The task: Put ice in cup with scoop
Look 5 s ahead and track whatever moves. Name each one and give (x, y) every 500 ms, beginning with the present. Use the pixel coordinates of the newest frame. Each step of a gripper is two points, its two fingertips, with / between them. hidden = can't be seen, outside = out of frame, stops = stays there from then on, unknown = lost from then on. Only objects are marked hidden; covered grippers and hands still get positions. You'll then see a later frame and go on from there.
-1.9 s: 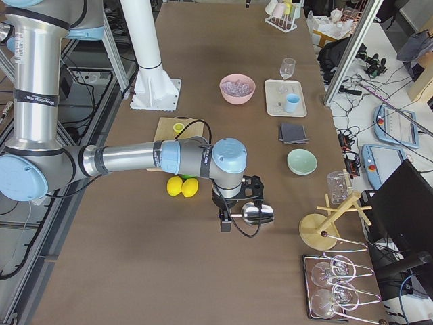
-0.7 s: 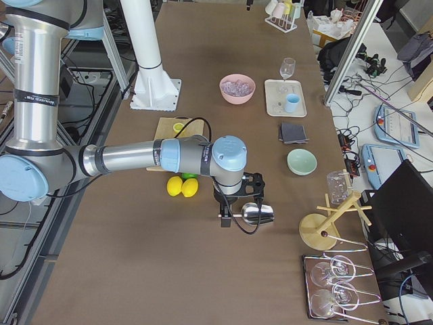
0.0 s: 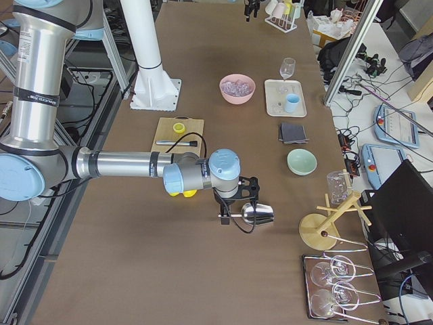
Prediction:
metal scoop: (254, 214) (254, 214) (254, 214) (254, 214) (254, 214) (254, 214) (254, 214) (254, 214) (254, 214) (254, 212) (254, 190)
robot's left gripper: (254, 18)/(247, 22) (250, 35)/(240, 37) (247, 43)/(235, 44) (243, 50)/(231, 51) (240, 57)/(227, 57) (239, 64)/(226, 65) (241, 69)/(227, 70) (239, 74)/(225, 75) (241, 77)/(227, 78) (245, 78)/(231, 79) (246, 78)/(232, 79)
robot's right gripper: (226, 196)/(226, 219) (226, 198)/(225, 219) (225, 206)/(224, 225) (224, 206)/(224, 223) (222, 207)/(222, 222) (223, 209)/(223, 224) (226, 208)/(226, 223) (225, 208)/(225, 221) (223, 212)/(222, 222) (223, 211)/(222, 216) (221, 194)/(222, 199)

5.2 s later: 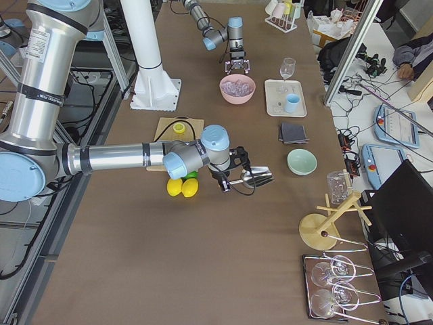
metal scoop: (254, 177) (255, 165) (251, 145) (247, 123) (243, 107) (238, 97) (236, 91) (236, 88) stops
robot's right gripper: (222, 186)/(223, 191) (230, 174)/(234, 177) (237, 156)/(242, 158) (240, 133)/(245, 134) (236, 116)/(241, 116) (231, 107)/(235, 107) (228, 94)/(233, 94) (232, 89)/(236, 90) stops

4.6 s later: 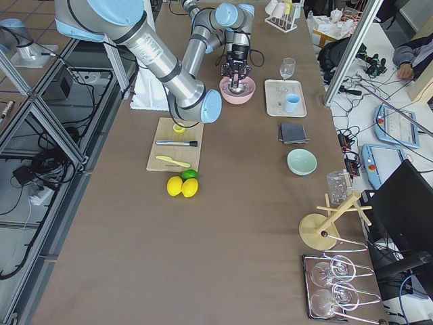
robot's right gripper: (232, 88)/(236, 89) (231, 89)/(235, 90) (230, 88)/(234, 88) (231, 90)/(235, 90) (229, 96)/(234, 96) (232, 98)/(236, 98) (234, 96)/(238, 96) (234, 95)/(238, 95) (234, 93)/(238, 93) (235, 92)/(239, 91) (236, 96)/(240, 95)

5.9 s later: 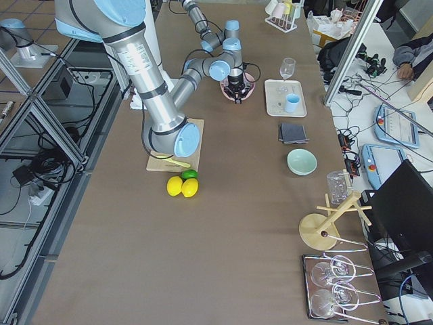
metal scoop: (238, 90) (238, 89) (242, 90) (253, 93) (263, 95) (270, 97) (276, 99) (282, 101) (284, 100) (287, 99) (288, 99)
robot's left gripper: (241, 81)/(227, 82) (241, 81)/(227, 82) (241, 80)/(228, 80) (242, 79)/(228, 80) (241, 77)/(227, 78) (242, 70)/(228, 70) (240, 62)/(226, 61) (243, 52)/(230, 51) (249, 33)/(239, 34) (251, 9)/(246, 13) outside/(246, 3)
robot's right gripper: (236, 103)/(240, 103) (236, 102)/(240, 102) (235, 102)/(238, 102) (239, 102)/(242, 103) (249, 108)/(253, 109) (263, 114)/(266, 116) (268, 112)/(272, 114) (267, 110)/(270, 112) (268, 106)/(272, 107) (274, 104)/(278, 106) (275, 102)/(279, 104)

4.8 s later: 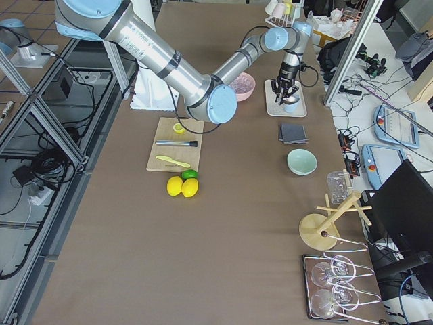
metal scoop: (288, 99) (287, 99) (285, 102) (278, 132) (270, 163) (259, 195) (257, 200) (254, 205) (251, 208) (248, 210) (247, 211)
robot's right gripper: (276, 103)/(280, 105) (274, 101)/(278, 103) (272, 104)/(276, 105) (257, 123)/(260, 126) (237, 164)/(238, 168) (225, 191)/(225, 196) (222, 198)/(222, 202) (221, 201)/(220, 205) (220, 202)/(220, 207) (219, 203)/(219, 207) (220, 196)/(219, 209)

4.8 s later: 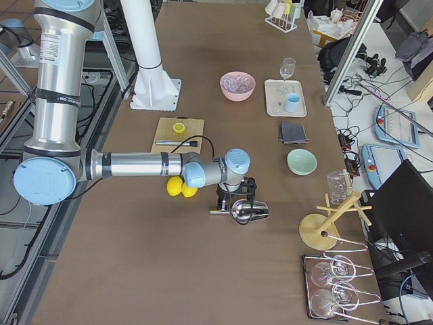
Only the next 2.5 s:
robot's right gripper: (220, 200)/(219, 209) (222, 184)/(222, 203) (227, 184)/(229, 205) (224, 199)/(226, 223) (220, 212)/(221, 237) (220, 213)/(220, 238)

